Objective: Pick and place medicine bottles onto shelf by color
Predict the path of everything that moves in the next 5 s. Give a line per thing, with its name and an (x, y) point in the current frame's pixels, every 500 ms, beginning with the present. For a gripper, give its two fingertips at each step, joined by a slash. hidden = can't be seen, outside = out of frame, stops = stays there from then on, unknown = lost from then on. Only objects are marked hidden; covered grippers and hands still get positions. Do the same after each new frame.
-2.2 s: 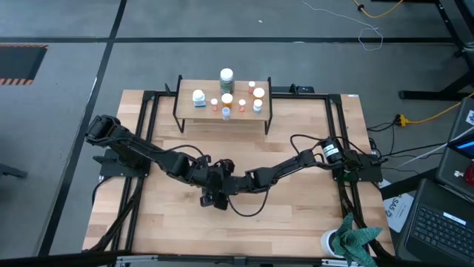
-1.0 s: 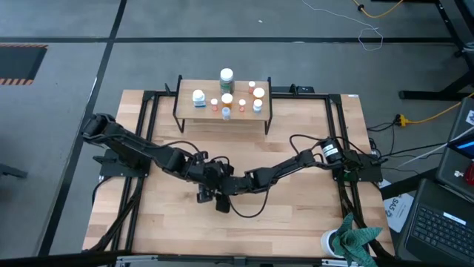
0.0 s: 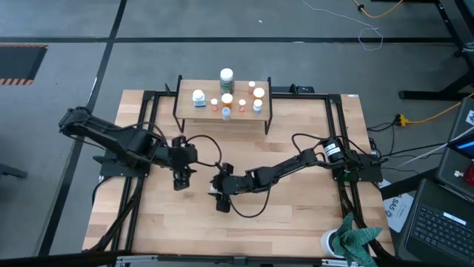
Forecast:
orange bottle with white cap: (216, 190) (217, 190) hidden hidden hidden (199, 151) (201, 116) (202, 117) (204, 113) (205, 110) (206, 107)
robot's left gripper: (197, 163)/(198, 171) (190, 160)/(190, 168) (190, 158)/(190, 167) (184, 154)/(184, 163) (165, 137)/(166, 146) (160, 134)/(161, 143) (159, 130)/(160, 139) stops
robot's right gripper: (208, 193)/(210, 182) (211, 194)/(212, 184) (213, 194)/(215, 184) (215, 194)/(217, 185) (213, 193)/(215, 184) (192, 158)/(193, 148) (193, 120)/(195, 111) (194, 121)/(196, 113) (197, 113)/(199, 105) stops

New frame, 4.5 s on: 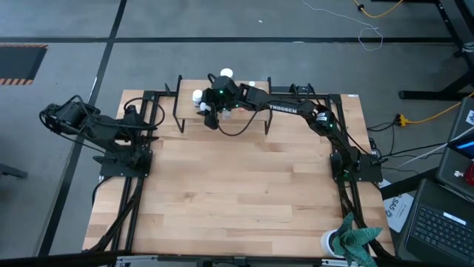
robot's left gripper: (159, 130)/(160, 138) (158, 130)/(160, 138) (158, 130)/(160, 138) (163, 137)/(164, 145) (179, 155)/(176, 162) (182, 163)/(180, 171) (185, 166)/(182, 174) stops
robot's right gripper: (198, 113)/(199, 104) (195, 112)/(197, 102) (197, 106)/(200, 95) (227, 144)/(228, 133) (250, 172)/(255, 159) (236, 192)/(239, 180) (223, 186)/(223, 174) (233, 189)/(232, 178) (277, 177)/(274, 166) (300, 171)/(296, 159) (307, 169)/(303, 157)

